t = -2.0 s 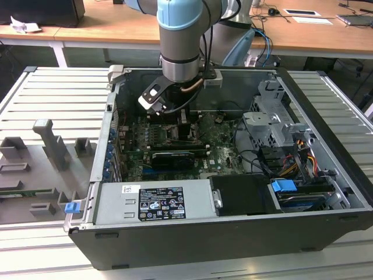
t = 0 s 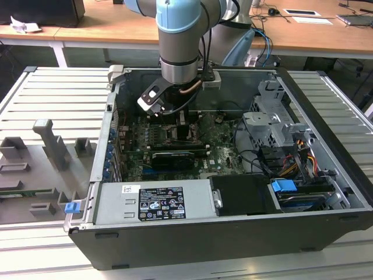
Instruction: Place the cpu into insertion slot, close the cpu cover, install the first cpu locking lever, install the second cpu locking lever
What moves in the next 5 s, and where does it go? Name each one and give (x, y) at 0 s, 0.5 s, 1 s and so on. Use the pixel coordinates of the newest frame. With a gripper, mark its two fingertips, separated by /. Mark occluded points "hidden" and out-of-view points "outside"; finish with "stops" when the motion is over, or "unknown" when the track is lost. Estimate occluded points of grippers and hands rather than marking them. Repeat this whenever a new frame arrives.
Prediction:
gripper: (182, 144)/(180, 132) (182, 144)/(180, 131) (183, 142)/(181, 128) (183, 140)/(181, 126) (183, 138)/(182, 131) (183, 135)/(183, 135) (183, 135)/(183, 134) (183, 135)/(183, 134) (184, 134)/(184, 134) stops

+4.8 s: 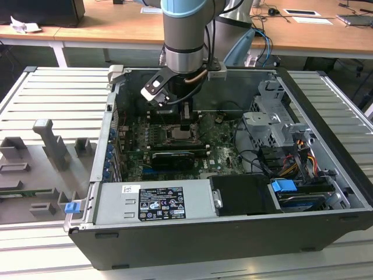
gripper: (184, 134)/(184, 133) (185, 132)/(185, 132) (185, 132)/(185, 131) (186, 130)/(186, 130) (186, 126)/(186, 125) (187, 125)/(187, 125) (189, 125)/(188, 125) (189, 124)/(189, 123) (191, 123)/(191, 122) (192, 119)/(192, 119) (194, 118)/(194, 118)

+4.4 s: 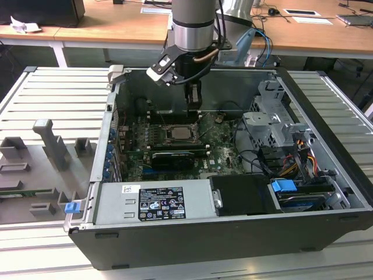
gripper: (191, 119)/(191, 119) (193, 118)/(193, 118) (198, 118)/(198, 118) (202, 118)/(202, 118) (206, 118)/(206, 118) (210, 118)/(210, 117) (214, 118)/(214, 118) (215, 119)/(215, 119) (218, 120)/(218, 119) (220, 120)/(220, 119) (222, 120)/(222, 120)

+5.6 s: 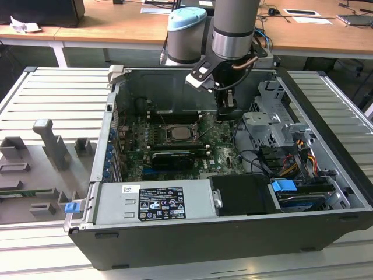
metal CPU socket cover: (202, 124) (202, 124) (200, 123) (198, 123) (197, 123) (195, 123) (190, 126) (183, 131) stops
gripper: (221, 123)/(221, 123) (218, 123)/(218, 123) (216, 123)/(216, 123) (214, 123)/(214, 123) (210, 123)/(210, 123) (207, 124)/(207, 123) (204, 124)/(204, 124) (201, 124)/(201, 124) (199, 126)/(199, 126) (196, 129)/(196, 129) (191, 130)/(191, 129)

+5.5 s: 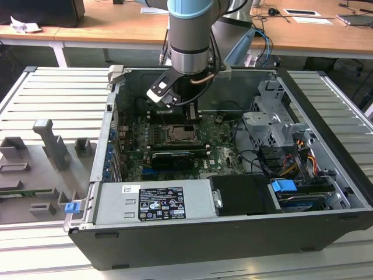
gripper: (188, 133)/(188, 133) (186, 134)/(186, 133) (183, 134)/(183, 134) (181, 135)/(181, 135) (178, 136)/(178, 136) (176, 137)/(176, 137) (176, 139)/(176, 138) (176, 138)/(176, 138) (176, 135)/(176, 135) (177, 135)/(177, 135) (180, 135)/(180, 135)

